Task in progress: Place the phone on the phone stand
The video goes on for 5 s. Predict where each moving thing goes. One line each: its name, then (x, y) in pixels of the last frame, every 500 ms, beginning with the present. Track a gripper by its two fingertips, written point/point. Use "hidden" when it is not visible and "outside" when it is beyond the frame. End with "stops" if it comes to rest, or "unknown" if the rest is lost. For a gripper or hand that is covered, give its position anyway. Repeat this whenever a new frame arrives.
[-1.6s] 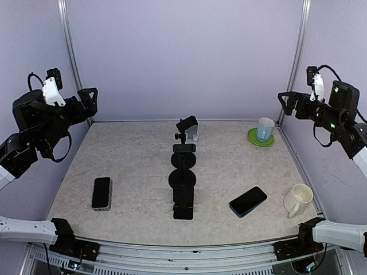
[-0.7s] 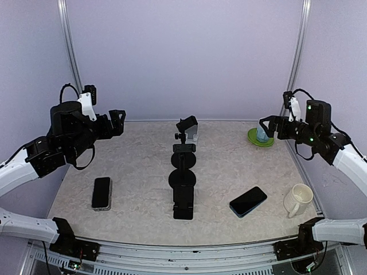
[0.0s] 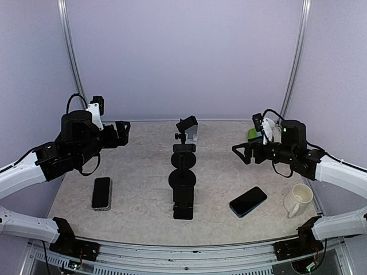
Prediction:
black folding phone stand: (183, 203) (183, 203) (183, 203) (183, 203) (183, 203) (183, 203) (182, 202) (183, 203) (184, 204) (187, 203) (205, 185)
right gripper: (232, 148)/(246, 163) (224, 155)/(230, 169) (215, 162)/(214, 175) (205, 171)/(200, 183) (196, 183)/(194, 192) (190, 187)/(191, 194) (187, 187)/(189, 193) (188, 186)/(190, 192) (188, 188)/(190, 192) (190, 186)/(192, 190) (210, 169)/(212, 173)

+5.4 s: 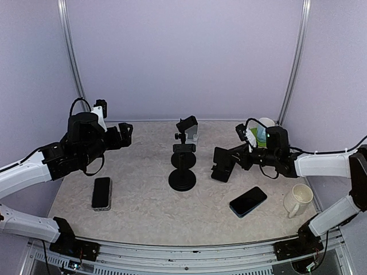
black folding phone stand: (222, 164) (228, 146) (219, 140) (228, 131) (232, 133) (231, 134) (231, 134) (232, 135) (232, 135) stops
left gripper: (132, 125)/(128, 125) (132, 125)/(128, 125) (122, 121)/(118, 120) (123, 117)/(119, 116) (128, 120)/(124, 118) (130, 121)/(126, 119) (131, 121)/(127, 118) (131, 119)/(127, 117) (130, 117)/(126, 115) (125, 116)/(121, 115) (123, 119)/(119, 117)
right gripper: (228, 151)/(229, 154) (232, 133)/(233, 136) (223, 126)/(224, 129) (232, 118)/(233, 121) (234, 120)/(235, 122) (234, 120)/(235, 122) (234, 120)/(236, 124) (236, 119)/(240, 127) (239, 121)/(241, 132) (226, 130)/(229, 138) (224, 130)/(228, 139)

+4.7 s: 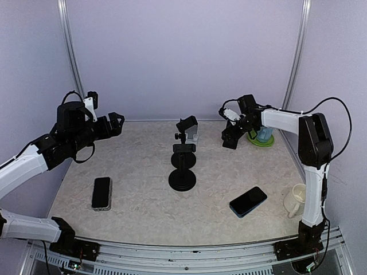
black folding phone stand: (232, 135) (236, 136) (239, 137) (239, 137) (239, 137) (239, 137) (240, 136) (240, 133) (239, 129) (239, 132) (240, 132)
left gripper: (123, 116)/(119, 115) (123, 120)/(119, 118) (123, 122)/(119, 121) (123, 123)/(119, 121) (124, 123)/(120, 122) (124, 124)/(120, 122) (124, 124)/(120, 122) (124, 124)/(120, 122) (124, 124)/(120, 123) (124, 126)/(120, 125) (123, 128)/(119, 126)
right gripper: (222, 132)/(225, 140) (225, 129)/(229, 139) (229, 125)/(235, 134) (235, 120)/(242, 126) (233, 124)/(241, 130) (234, 125)/(241, 131) (234, 124)/(241, 130) (235, 120)/(241, 126) (235, 115)/(240, 122) (235, 119)/(240, 126) (233, 118)/(238, 126)

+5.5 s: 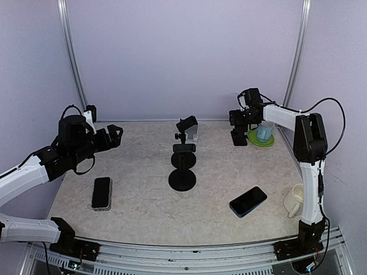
white folding phone stand: (192, 135) (192, 135) (192, 135) (192, 135) (192, 135) (192, 135) (191, 135) (191, 135) (196, 137) (203, 136) (209, 135)
right gripper: (230, 113)/(232, 124) (217, 104)/(225, 113) (204, 113)/(216, 120) (197, 124)/(208, 130) (193, 127)/(201, 132) (193, 125)/(196, 128) (193, 126)/(195, 128) (194, 126)/(195, 128) (199, 125)/(201, 128) (205, 124)/(207, 127) (211, 124)/(213, 126)

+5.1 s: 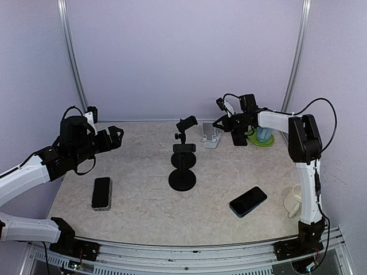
right gripper: (213, 124)/(214, 126) (210, 123)/(212, 125) (208, 122)/(210, 125) (208, 124)/(211, 127) (206, 134)/(214, 139) (204, 137)/(215, 143) (204, 136)/(214, 142) (205, 138)/(214, 145) stops

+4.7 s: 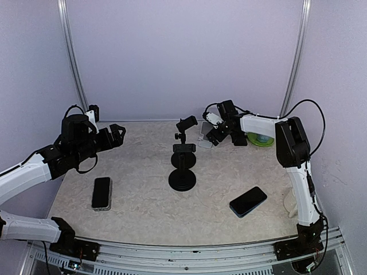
right gripper: (206, 136)/(216, 145) (205, 138)/(214, 146) (204, 139)/(214, 148) (205, 139)/(216, 148) (206, 139)/(217, 148) (208, 138)/(218, 147) (208, 138)/(219, 148) (207, 137)/(217, 146) (205, 137)/(215, 146) (206, 136)/(215, 145) (211, 124)/(220, 134)

